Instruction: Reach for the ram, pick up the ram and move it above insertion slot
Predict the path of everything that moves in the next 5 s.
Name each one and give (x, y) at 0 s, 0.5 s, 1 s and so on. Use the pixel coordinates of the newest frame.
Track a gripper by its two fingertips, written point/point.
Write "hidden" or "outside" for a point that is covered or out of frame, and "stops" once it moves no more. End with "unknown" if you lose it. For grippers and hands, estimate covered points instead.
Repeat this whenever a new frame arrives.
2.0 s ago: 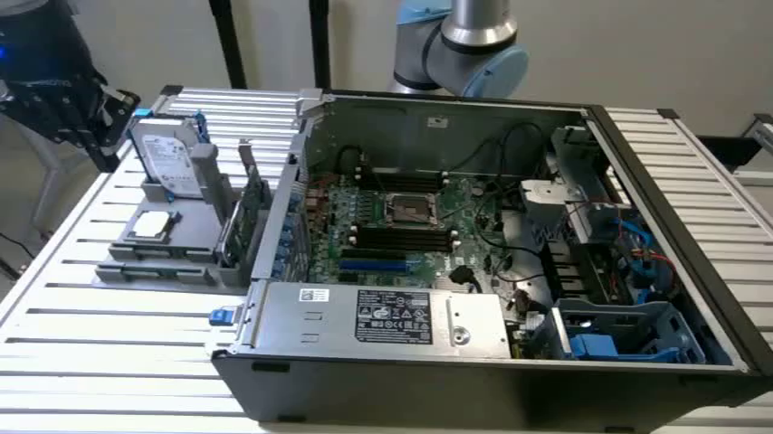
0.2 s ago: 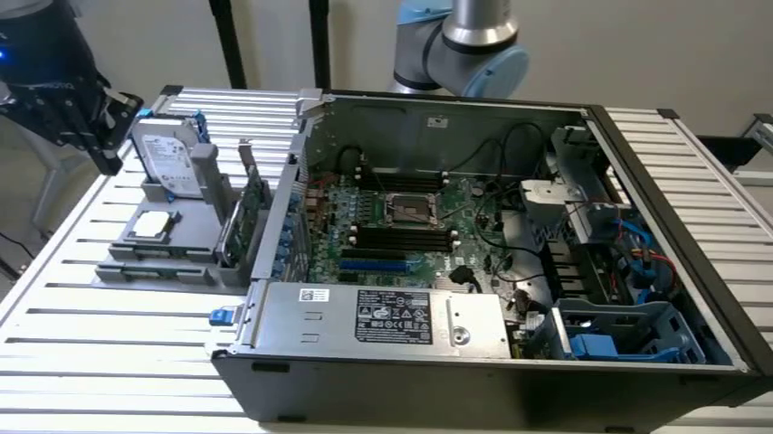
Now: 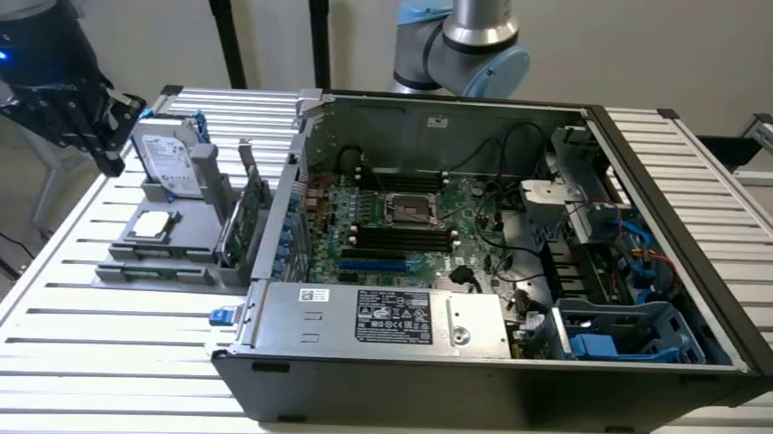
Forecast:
gripper: (117, 173)/(116, 173) (123, 177)/(122, 177) (129, 181)/(128, 181) (135, 186)/(134, 185) (137, 189)/(136, 189) stops

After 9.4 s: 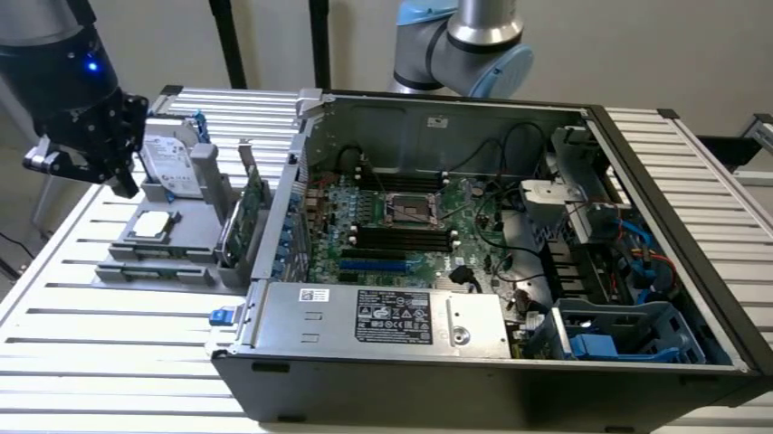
gripper: (130, 196)/(129, 196) (129, 196)/(129, 197) (129, 197)/(129, 197) (130, 198)/(129, 198) (130, 197)/(129, 199) (134, 192)/(126, 205) (138, 195)/(128, 212) (141, 201)/(131, 218) (144, 206)/(134, 223) (146, 211)/(136, 228) (147, 216)/(136, 233)

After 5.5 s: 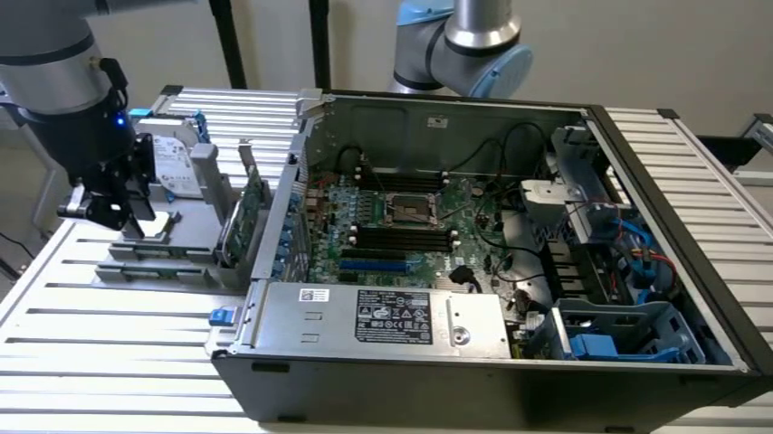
gripper: (148, 222)/(137, 238) (149, 227)/(138, 244) (151, 232)/(141, 249) (153, 238)/(143, 255) (155, 244)/(145, 261) (157, 249)/(147, 266) (159, 254)/(149, 271) (161, 259)/(152, 276) (163, 263)/(154, 280) stops

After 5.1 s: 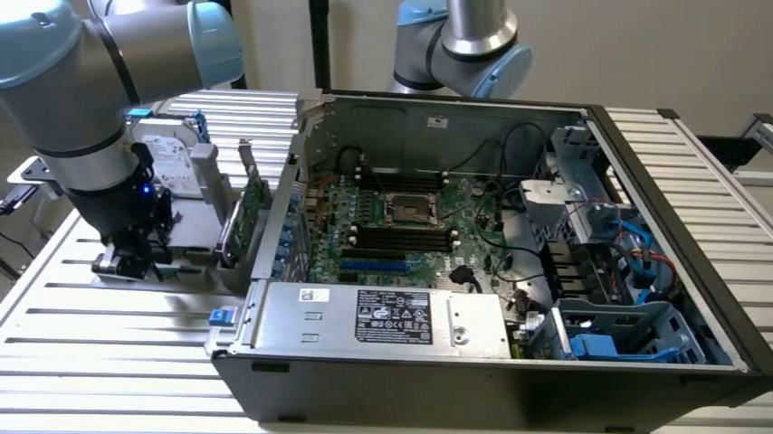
green RAM stick: (152, 270) (152, 270) (152, 270) (152, 270) (152, 269) (152, 269) (152, 269) (150, 266) (147, 262) (143, 255) (136, 245)
gripper: (165, 265)/(156, 282) (164, 265)/(156, 282) (163, 266)/(156, 282) (160, 273)/(159, 275) (160, 273)/(159, 275) (160, 273)/(159, 275) (159, 272)/(158, 274) (158, 269)/(156, 271) (155, 264)/(154, 267) (150, 256)/(149, 258) (144, 245)/(143, 247)

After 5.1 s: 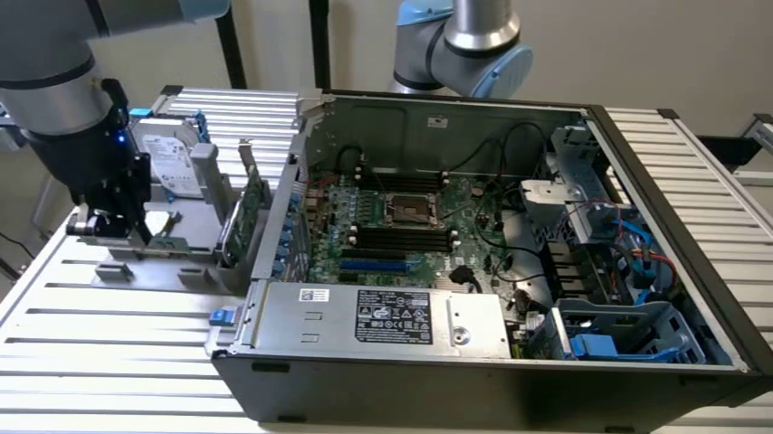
green RAM stick: (135, 244) (132, 229) (130, 216) (139, 202) (148, 188) (157, 174) (168, 162) (190, 157) (212, 154) (234, 152) (257, 150)
gripper: (143, 243)/(142, 245) (139, 230)/(138, 233) (139, 217)/(138, 220) (144, 203)/(142, 205) (152, 187)/(151, 190) (166, 172)/(165, 174) (185, 162)/(184, 165) (206, 156)/(205, 159) (228, 154)/(228, 156) (251, 152)/(251, 154) (274, 150)/(274, 153)

